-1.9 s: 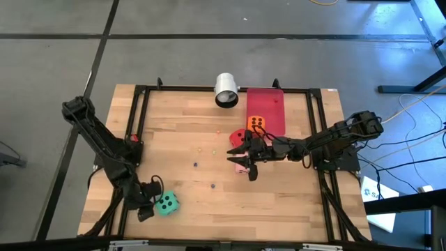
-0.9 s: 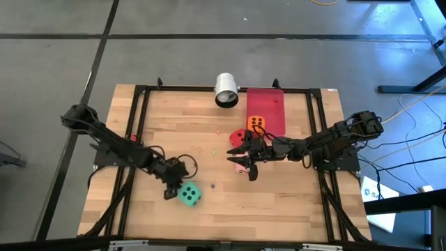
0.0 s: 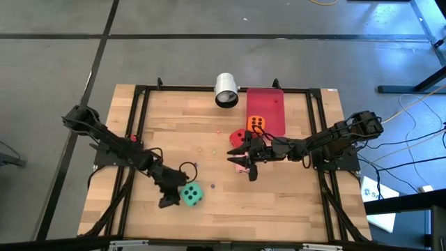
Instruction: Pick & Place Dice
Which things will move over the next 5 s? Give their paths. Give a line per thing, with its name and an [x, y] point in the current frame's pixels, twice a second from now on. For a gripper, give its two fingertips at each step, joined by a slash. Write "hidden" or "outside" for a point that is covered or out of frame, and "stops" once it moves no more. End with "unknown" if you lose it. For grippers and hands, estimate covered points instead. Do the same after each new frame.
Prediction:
large teal die: [192, 194] [204, 187] [206, 185] [206, 185] [215, 178] [224, 168] [226, 165] stops
tiny purple die: [213, 186] [217, 186] [219, 187] [219, 187] [221, 187] [223, 188] [223, 188] hidden hidden hidden hidden
robot's left gripper: [178, 202]/[177, 206] [193, 183]/[193, 187] [187, 193]/[186, 197] [194, 195]/[193, 199] [204, 195]/[202, 199] [216, 168]/[215, 172] [209, 162]/[208, 166] [192, 152]/[192, 156] [186, 153]/[186, 157] [187, 159]/[186, 163] [187, 159]/[186, 163]
robot's right gripper: [227, 159]/[227, 153] [227, 159]/[227, 153] [227, 160]/[227, 154] [227, 160]/[227, 154] [227, 160]/[227, 154] [228, 162]/[227, 155] [226, 164]/[225, 158] [217, 171]/[217, 158] [218, 175]/[219, 159] [224, 178]/[225, 163] [226, 175]/[227, 161]

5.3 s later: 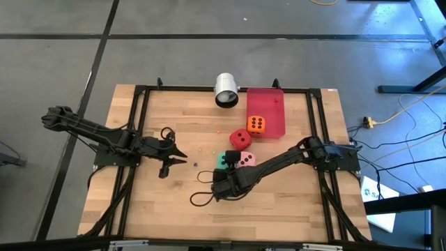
large teal die: [226, 163] [226, 162] [226, 162] [226, 160] [226, 159] [226, 157] [231, 147] [241, 123] [252, 99] [258, 93] [261, 98]
robot's right gripper: [226, 174]/[227, 160] [227, 171]/[228, 158] [227, 170]/[228, 160] [227, 168]/[228, 161] [226, 168]/[227, 160] [227, 166]/[228, 160] [228, 157]/[229, 151] [243, 133]/[245, 128] [250, 106]/[252, 101] [263, 94]/[267, 88] [266, 106]/[269, 101]

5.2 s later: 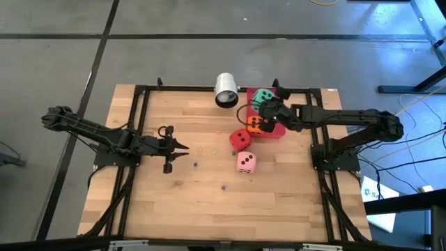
robot's left gripper: [189, 151]/[189, 155] [191, 140]/[191, 144] stops
robot's right gripper: [263, 105]/[266, 100] [260, 98]/[261, 93] [258, 100]/[259, 95] [257, 104]/[257, 99] [256, 102]/[256, 97] [256, 102]/[256, 97] [256, 104]/[256, 95] [256, 103]/[257, 93] [260, 96]/[264, 86] [267, 112]/[269, 103] [267, 121]/[267, 121]

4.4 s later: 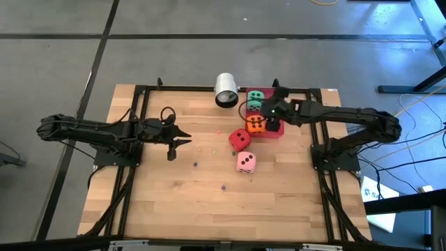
robot's left gripper: [191, 137]/[191, 141] [191, 137]/[191, 141] [191, 137]/[191, 141] [191, 137]/[191, 141] [191, 136]/[191, 140] [191, 137]/[191, 141] [189, 155]/[189, 159] [194, 162]/[193, 165] [195, 158]/[195, 161] [197, 154]/[198, 158] [199, 150]/[199, 154]
robot's right gripper: [267, 110]/[269, 100] [268, 118]/[268, 118] [266, 124]/[266, 123] [264, 127]/[264, 127] [268, 117]/[268, 116] [252, 123]/[254, 116] [232, 152]/[230, 137] [256, 155]/[256, 141] [269, 156]/[268, 144] [263, 154]/[264, 142] [263, 149]/[264, 138]

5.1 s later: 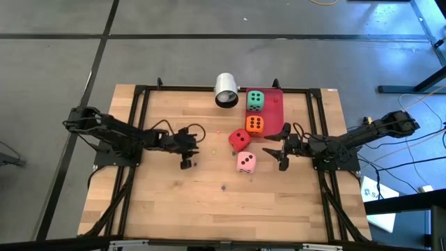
tiny beige die: [199, 149] [199, 149] [199, 149] [199, 149] [199, 150] [200, 151] [200, 151] [200, 152] [201, 153] [200, 153] [203, 141]
robot's left gripper: [199, 150]/[199, 153] [199, 148]/[199, 152] [200, 146]/[201, 153] [200, 144]/[200, 152] [201, 146]/[201, 155] [201, 148]/[201, 156] [200, 148]/[200, 156] [199, 148]/[199, 156] [199, 150]/[199, 154] [201, 151]/[201, 152] [204, 138]/[204, 140]

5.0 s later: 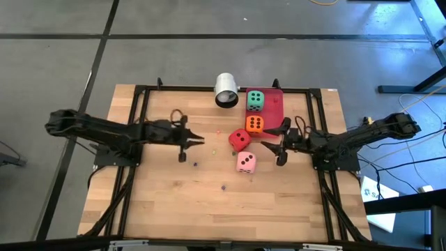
tiny beige die: [203, 141] [199, 130] [203, 135] [215, 139] stops
robot's left gripper: [204, 138]/[204, 140] [200, 128]/[200, 130] [204, 133]/[204, 134] [216, 138]/[216, 139] stops
robot's right gripper: [261, 142]/[262, 131] [244, 137]/[246, 126] [228, 134]/[227, 127] [217, 140]/[214, 133] [217, 141]/[214, 134] [216, 139]/[214, 134] stops

